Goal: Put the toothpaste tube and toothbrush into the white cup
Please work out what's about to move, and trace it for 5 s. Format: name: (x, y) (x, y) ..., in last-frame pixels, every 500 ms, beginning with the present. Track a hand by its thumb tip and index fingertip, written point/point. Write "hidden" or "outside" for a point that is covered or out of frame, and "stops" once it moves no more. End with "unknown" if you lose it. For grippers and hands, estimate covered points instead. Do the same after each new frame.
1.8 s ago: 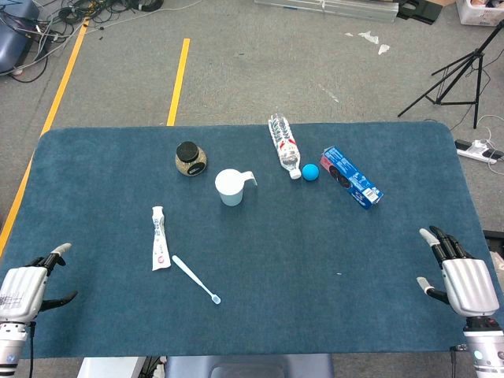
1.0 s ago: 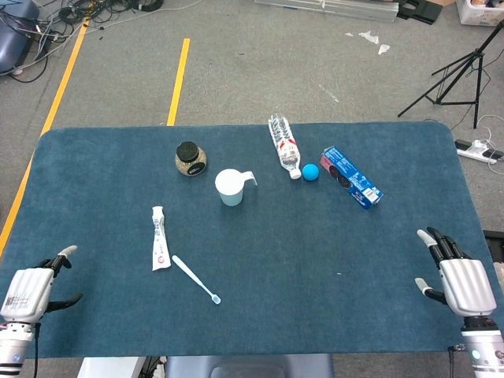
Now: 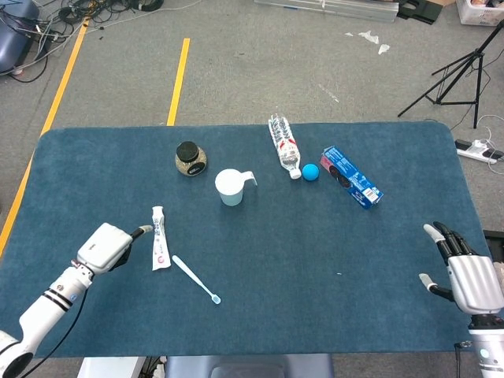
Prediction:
white toothpaste tube: (160, 240) (160, 240) (160, 240) (159, 240) (155, 240) (151, 240) stops
left robot hand: (130, 246)/(151, 228) (141, 247)/(161, 228) (150, 247)/(168, 228) (149, 247)/(165, 227) (135, 242)/(149, 222) (127, 245)/(138, 228) (130, 239)/(134, 222) (130, 246)/(131, 224) (129, 255)/(129, 229) (133, 254)/(130, 235) (131, 248)/(127, 235)

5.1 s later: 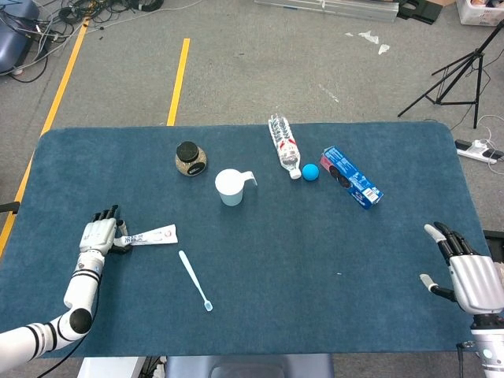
white toothpaste tube: (147, 238) (148, 234) (147, 228) (145, 219) (149, 202) (164, 177) (186, 156) (213, 155) (220, 160) (221, 165) (226, 173)
left robot hand: (131, 246)/(126, 235) (130, 240)/(126, 229) (135, 232)/(131, 218) (139, 221)/(135, 206) (147, 202)/(141, 185) (163, 176)/(155, 158) (186, 154)/(176, 135) (214, 153)/(205, 135) (221, 158)/(212, 140) (222, 162)/(213, 146) (228, 173)/(220, 158)

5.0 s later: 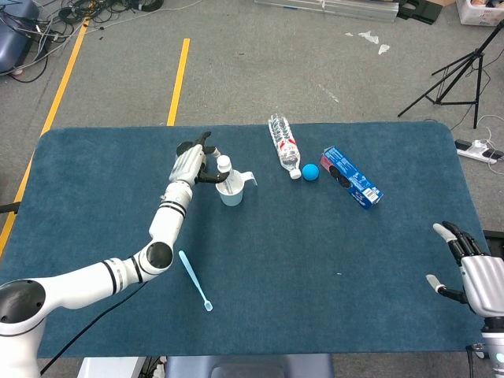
left robot hand: (228, 173)/(220, 158) (231, 178)/(226, 159) (228, 175)/(231, 159) (222, 176)/(226, 156) (209, 190)/(215, 164) (183, 224)/(193, 215) (165, 277)/(187, 270) (176, 292)/(201, 280) (181, 290)/(204, 280) (182, 292)/(202, 277) (183, 292)/(199, 274)

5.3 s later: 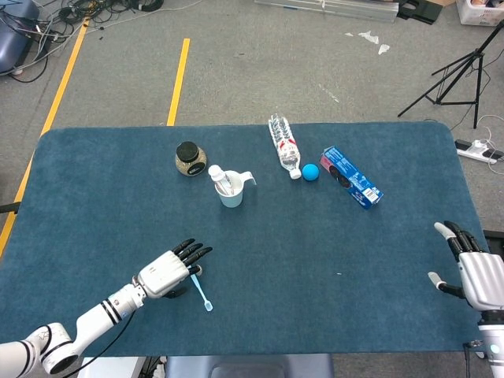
light blue toothbrush: (194, 280) (194, 280) (194, 280) (194, 280) (194, 280) (194, 280) (194, 281) (193, 281) (192, 275) (190, 258) (194, 223)
left robot hand: (187, 289)/(200, 273) (191, 288)/(205, 275) (194, 289)/(208, 278) (193, 288)/(207, 278) (193, 289)/(206, 279) (193, 289)/(203, 280) (192, 289)/(201, 282) (193, 288)/(200, 281) (192, 280)/(198, 274) (190, 262)/(194, 254) (194, 227)/(196, 219)
right robot hand: (429, 273)/(435, 224) (437, 269)/(445, 220) (444, 267)/(457, 217) stops

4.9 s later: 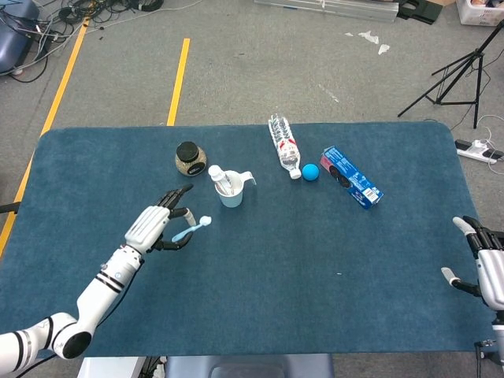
light blue toothbrush: (191, 229) (205, 200) (213, 177) (222, 164) (234, 160) (237, 164) (235, 168) (235, 172) (237, 177) (240, 176) (235, 179)
left robot hand: (191, 233)/(194, 225) (204, 204)/(206, 196) (212, 180)/(213, 173) (221, 166)/(223, 160) (234, 162)/(235, 157) (237, 166)/(238, 160) (235, 170)/(237, 165) (234, 174)/(236, 168) (235, 178)/(237, 169) (235, 177)/(241, 163) (231, 176)/(238, 166)
right robot hand: (443, 269)/(454, 218) (443, 269)/(455, 218) (444, 268)/(456, 218) (447, 267)/(460, 216) (451, 265)/(465, 215) stops

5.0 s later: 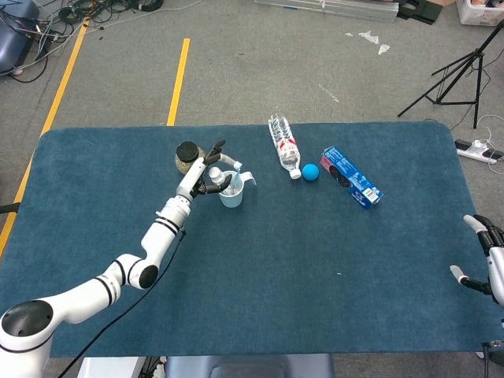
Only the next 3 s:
light blue toothbrush: (235, 179) (235, 172) (234, 177) (230, 183) (228, 186) stops
left robot hand: (231, 176)/(238, 166) (227, 177)/(232, 155) (225, 178)/(231, 162) (220, 177)/(221, 151) (200, 186)/(200, 149) (171, 203)/(174, 162) (126, 238)/(131, 196)
right robot hand: (451, 266)/(465, 217) (451, 266)/(464, 217) (450, 267)/(463, 217) (449, 267)/(462, 217) (447, 268)/(459, 218) (445, 269)/(456, 219) (443, 270)/(453, 221)

